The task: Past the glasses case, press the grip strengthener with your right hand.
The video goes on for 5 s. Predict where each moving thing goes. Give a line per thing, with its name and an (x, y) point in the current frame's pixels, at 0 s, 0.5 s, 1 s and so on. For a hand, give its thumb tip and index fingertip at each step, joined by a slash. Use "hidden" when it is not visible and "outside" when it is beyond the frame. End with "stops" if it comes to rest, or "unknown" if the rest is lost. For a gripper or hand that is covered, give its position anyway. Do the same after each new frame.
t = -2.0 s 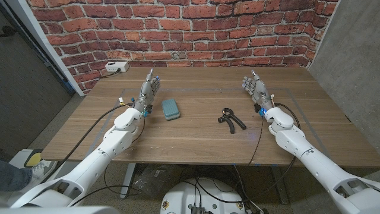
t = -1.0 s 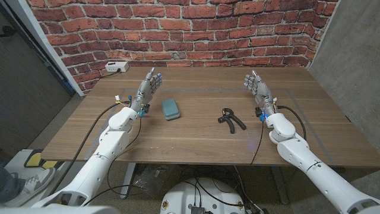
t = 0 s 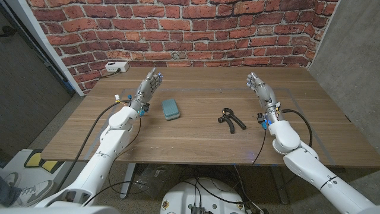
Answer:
right robot hand: (252, 73)/(248, 75) (251, 75)/(250, 76) (251, 78)/(253, 77) (250, 81)/(254, 78) (244, 87)/(252, 80) (238, 92)/(248, 83) (233, 97)/(245, 86) (231, 101)/(244, 89) (229, 103)/(243, 91) (227, 106)/(242, 93) (225, 110)/(240, 97)

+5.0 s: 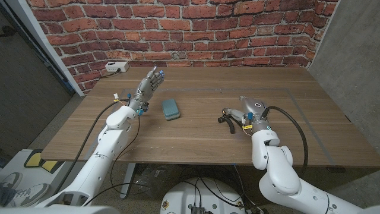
right robot hand: (225, 110)/(240, 97) (226, 112)/(242, 101) (225, 116)/(241, 105) (225, 119)/(240, 107) (226, 122)/(238, 109) (226, 123)/(238, 111) (226, 125)/(237, 113) (226, 125)/(238, 114) (227, 126)/(238, 115) stops

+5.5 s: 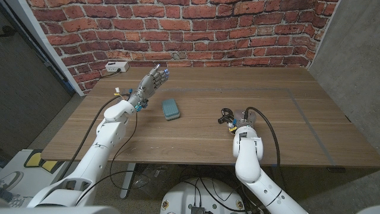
black grip strengthener: (230, 120) (232, 119) (234, 113) (235, 104) (234, 98) stops
right robot hand: (229, 125)/(239, 119) (231, 124)/(241, 117) (232, 119)/(242, 112) (233, 112)/(243, 104) (233, 107)/(243, 99) stops

